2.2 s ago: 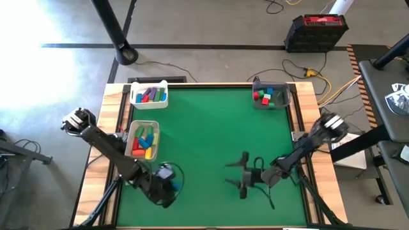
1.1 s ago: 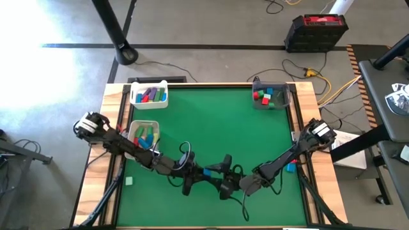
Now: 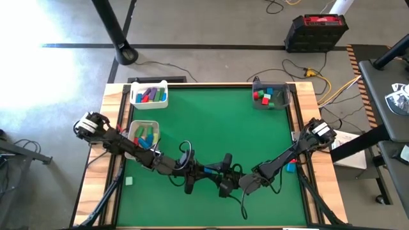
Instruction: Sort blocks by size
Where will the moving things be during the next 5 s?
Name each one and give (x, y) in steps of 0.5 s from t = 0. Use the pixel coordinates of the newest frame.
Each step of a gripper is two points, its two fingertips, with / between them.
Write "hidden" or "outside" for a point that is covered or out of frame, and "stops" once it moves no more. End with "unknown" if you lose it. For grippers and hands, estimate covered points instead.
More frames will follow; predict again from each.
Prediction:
blue cube: (208, 170) (216, 163) (223, 155) (231, 148) hidden hidden hidden hidden hidden (271, 100) (269, 100)
left gripper: (210, 167)/(209, 175) (206, 166)/(206, 175) (202, 165)/(203, 175) (198, 164)/(201, 176) (189, 172)/(192, 184) (174, 179)/(177, 191) (147, 179)/(148, 193) (131, 178)/(134, 192) (127, 175)/(128, 189) (128, 175)/(127, 187) (130, 175)/(127, 186)
right gripper: (204, 166)/(203, 174) (214, 159)/(212, 167) (223, 152)/(221, 160) (232, 144)/(230, 153) (252, 117)/(249, 125) (267, 95)/(265, 102) stops

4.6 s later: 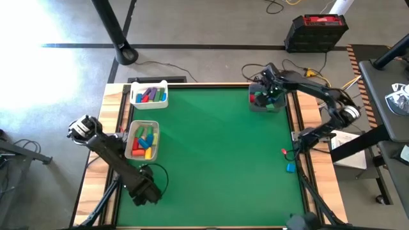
left gripper: (129, 175)/(127, 187) (130, 175)/(127, 186) (131, 176)/(127, 185) (133, 176)/(128, 187) (134, 177)/(130, 187) (135, 178)/(132, 186) (136, 178)/(134, 185) (141, 175)/(139, 182) (153, 173)/(149, 181) (183, 171)/(181, 178) (206, 164)/(204, 172)
right gripper: (270, 96)/(267, 104) (266, 97)/(265, 105) (266, 97)/(267, 105) (266, 97)/(267, 105) (266, 97)/(267, 105) (266, 97)/(267, 105) (265, 97)/(266, 106) (264, 95)/(263, 108) (262, 98)/(261, 112) (250, 115)/(251, 131) (238, 133)/(239, 149)

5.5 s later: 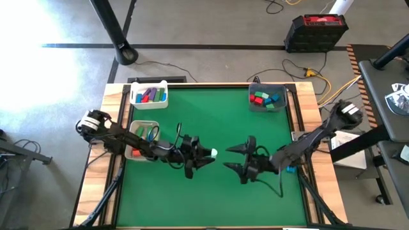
pale green cube: (213, 153) (213, 155) (213, 156) hidden hidden hidden (263, 106) stops
left gripper: (215, 151)/(215, 159) (215, 153)/(213, 160) (215, 153)/(214, 161) (214, 159)/(216, 169) (217, 165)/(220, 178) (215, 173)/(219, 187) (214, 174)/(219, 188) (214, 168)/(219, 181) (214, 162)/(219, 175) (213, 156)/(220, 169) (213, 156)/(219, 168)
right gripper: (225, 150)/(223, 164) (210, 148)/(208, 161) (210, 151)/(208, 160) (237, 120)/(235, 128) (259, 95)/(257, 102) (263, 102)/(260, 109) (264, 100)/(260, 110) (272, 122)/(269, 133) (279, 143)/(277, 156) (286, 160)/(285, 174) (291, 161)/(289, 174)

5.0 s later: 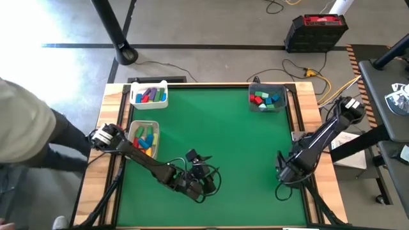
left gripper: (213, 156)/(219, 168) (215, 162)/(220, 174) (215, 162)/(218, 174) (210, 159)/(213, 171) (201, 157)/(205, 169) (200, 158)/(205, 170) (196, 155)/(201, 166) (186, 146)/(189, 157) (176, 136)/(178, 147) (168, 133)/(167, 144) (163, 132)/(162, 144)
right gripper: (291, 161)/(289, 174) (291, 164)/(290, 172) (284, 160)/(282, 168) (257, 126)/(256, 134) (259, 96)/(257, 104) (261, 96)/(258, 105) (260, 99)/(257, 108) (255, 106)/(252, 116) (249, 114)/(248, 123) (255, 123)/(254, 128) (262, 130)/(262, 131)

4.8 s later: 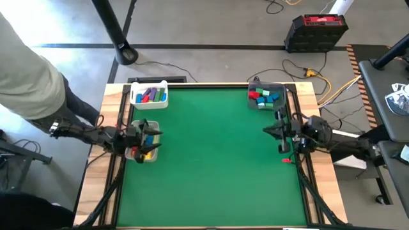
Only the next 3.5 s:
right gripper: (263, 129)/(263, 130) (262, 131)/(262, 132) (261, 133)/(261, 134) (259, 134)/(259, 135) (256, 134)/(256, 136) stops

